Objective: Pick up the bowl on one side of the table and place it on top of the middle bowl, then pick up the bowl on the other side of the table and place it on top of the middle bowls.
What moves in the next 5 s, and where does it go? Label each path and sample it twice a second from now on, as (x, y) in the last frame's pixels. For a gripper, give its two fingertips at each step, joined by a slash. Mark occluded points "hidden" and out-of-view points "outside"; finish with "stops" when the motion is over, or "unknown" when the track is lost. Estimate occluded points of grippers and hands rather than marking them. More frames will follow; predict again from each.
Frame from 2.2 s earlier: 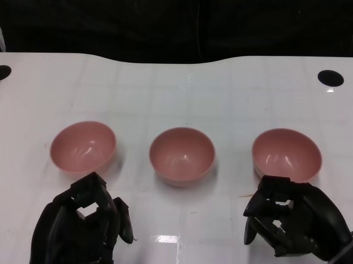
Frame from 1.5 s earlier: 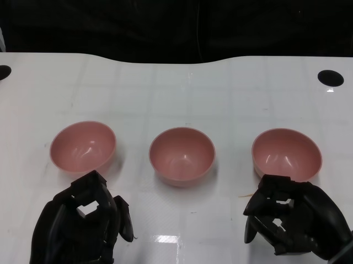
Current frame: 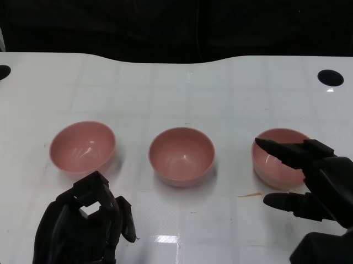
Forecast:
pink bowl: (287, 157) (287, 157) (279, 146) (270, 132) (238, 125) (192, 124) (177, 134) (177, 148) (174, 152) (177, 151) (177, 151)
pink bowl: (182, 157) (182, 157) (182, 157) (182, 157) (182, 157) (182, 157) (182, 157) (179, 156) stops
right gripper: (264, 200)/(255, 139) (270, 198)/(259, 146) (264, 184)/(256, 144) (255, 167)/(251, 141) (229, 161)/(225, 139) (192, 161)/(186, 137) (180, 169)/(171, 145) (180, 181)/(166, 155) (175, 187)/(153, 150) (180, 189)/(155, 136) (190, 193)/(169, 128)

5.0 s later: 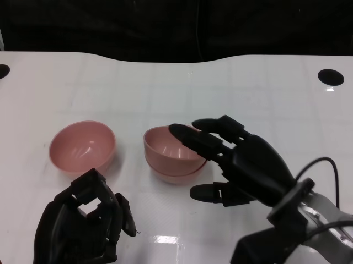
pink bowl: (83, 150) (83, 150) (83, 150) (83, 150) (83, 150) (83, 150) (83, 150) (80, 147) (77, 144) (73, 141) (80, 118)
left gripper: (135, 235)/(121, 211) (132, 231)/(119, 208) (127, 227)/(116, 200) (125, 200)/(123, 155) (111, 194)/(110, 129) (103, 190)/(100, 136) (102, 191)/(99, 140) (99, 184)/(99, 142) (97, 178)/(99, 145) (94, 172)/(99, 147) (102, 152)/(107, 126)
right gripper: (190, 193)/(169, 128) (224, 202)/(210, 159) (243, 220)/(234, 200) (248, 230)/(238, 211) (247, 227)/(239, 207) (246, 227)/(238, 208) (247, 227)/(238, 207) (246, 227)/(238, 208) (245, 228)/(237, 208) stops

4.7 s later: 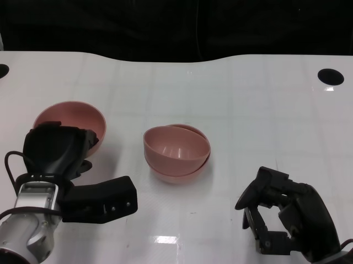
pink bowl: (177, 151) (177, 151) (177, 151) (177, 151) (177, 150) (178, 145) (179, 141) stops
pink bowl: (70, 131) (87, 109) (130, 85) (168, 104) (167, 124) (172, 134) (177, 137) (177, 139) stops
left gripper: (92, 164)/(97, 140) (108, 144)/(113, 116) (142, 128)/(147, 90) (173, 142)/(181, 103) (163, 151)/(181, 120) (162, 159)/(185, 122) (162, 168)/(184, 121) (155, 180)/(171, 129) (148, 193)/(158, 137) (134, 219)/(138, 182) (123, 240)/(120, 220)

